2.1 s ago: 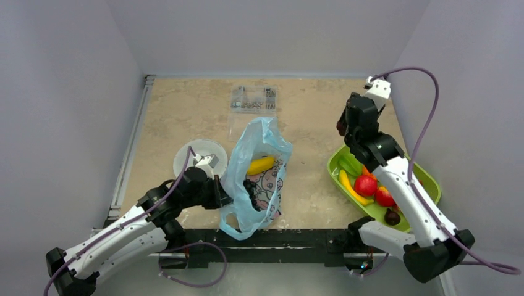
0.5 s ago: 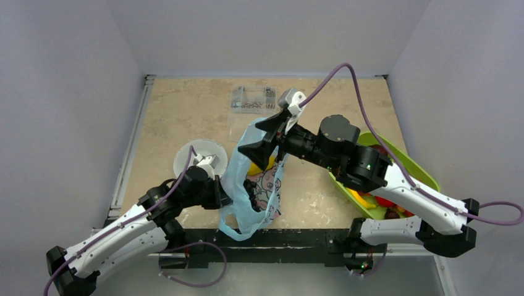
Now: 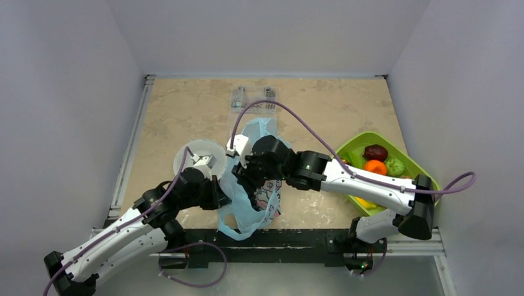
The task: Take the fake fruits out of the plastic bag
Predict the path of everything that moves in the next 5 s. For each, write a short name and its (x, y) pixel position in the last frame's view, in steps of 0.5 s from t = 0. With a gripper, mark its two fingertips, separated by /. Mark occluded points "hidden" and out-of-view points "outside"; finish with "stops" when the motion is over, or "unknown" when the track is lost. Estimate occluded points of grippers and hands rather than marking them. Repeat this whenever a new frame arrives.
oblong yellow fruit: hidden hidden hidden hidden hidden (245, 173) (237, 174) (245, 140) (321, 111) (350, 146) (354, 149)
robot's right gripper: (238, 180)/(243, 170) (254, 176)/(259, 167) (247, 174)/(256, 158) (252, 174)/(260, 157) (254, 169)/(257, 162) (251, 175)/(256, 166) (241, 185)/(244, 174) (223, 156)/(227, 145) (324, 95)/(336, 97) (348, 137)/(357, 142) (351, 134)/(367, 144)

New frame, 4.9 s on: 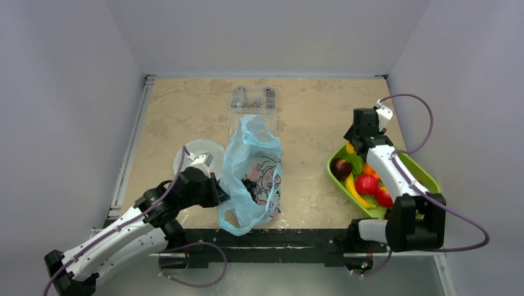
light blue plastic bag: (251, 177) (250, 175) (247, 172) (244, 173) (241, 180) (241, 181) (242, 183) (243, 182) (246, 180) (250, 182) (252, 189)
bunch of dark grapes: (249, 190) (249, 190) (252, 188) (253, 188) hidden hidden hidden (243, 169) (248, 153) (249, 152) (231, 174)
red pomegranate: hidden hidden hidden (234, 182) (231, 186) (230, 186) (229, 186) (231, 185) (234, 184) (242, 183) (255, 184)
robot's left gripper: (228, 197)/(229, 197) (228, 196)/(229, 196) (226, 191)/(227, 191) (221, 194)/(221, 194) (213, 204)/(213, 204) (212, 205)/(212, 205) (212, 205)/(213, 205) (218, 207)/(218, 207) (224, 205)/(225, 205) stops
robot's right gripper: (353, 136)/(364, 143) (337, 127)/(359, 135) (248, 152)/(262, 133) (229, 171)/(235, 165) (243, 186)/(251, 180) (238, 202)/(252, 190) (247, 197)/(250, 194) (243, 180)/(247, 177) (233, 170)/(236, 166) (285, 133)/(289, 130) (233, 182)/(233, 178)

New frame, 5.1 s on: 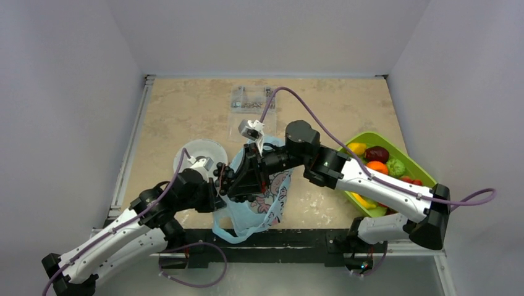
bunch of dark grapes: (226, 180) (272, 140) (324, 111) (360, 157) (363, 161) (363, 161) hidden (363, 161) stops
robot's right gripper: (228, 192)/(227, 188) (225, 165)/(222, 161) (318, 105)/(323, 106) (363, 150)/(367, 153) (352, 141)/(372, 154) (295, 103)/(319, 102) (225, 158)/(241, 134) (244, 196)/(255, 180) (256, 192)/(271, 178) (244, 186)/(263, 172) (248, 187)/(261, 177)

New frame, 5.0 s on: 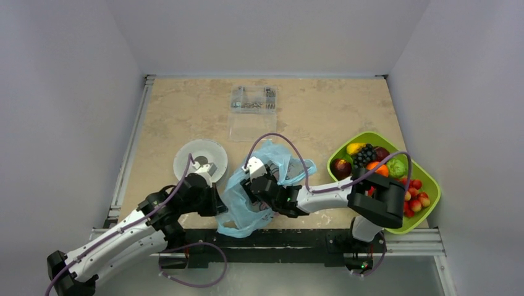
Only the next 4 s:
light blue plastic bag: (260, 188) (259, 188) (262, 182) (269, 175) stops
red pomegranate: hidden (252, 179) (247, 164) (279, 99) hidden hidden hidden hidden (393, 159)
robot's left gripper: (227, 209)/(227, 209) (228, 208)/(228, 208) (235, 199)/(236, 199) (222, 189)/(244, 190) (196, 184)/(218, 186) (180, 188)/(201, 191) (170, 184)/(191, 190) (151, 174)/(170, 185) (98, 155)/(120, 172)
robot's right gripper: (249, 186)/(261, 177) (246, 187)/(259, 174) (238, 174)/(252, 159) (278, 99)/(299, 96) (356, 131)/(372, 142) (377, 150)/(389, 165) (378, 145)/(396, 166) (386, 113)/(410, 132) (401, 85)/(435, 98)

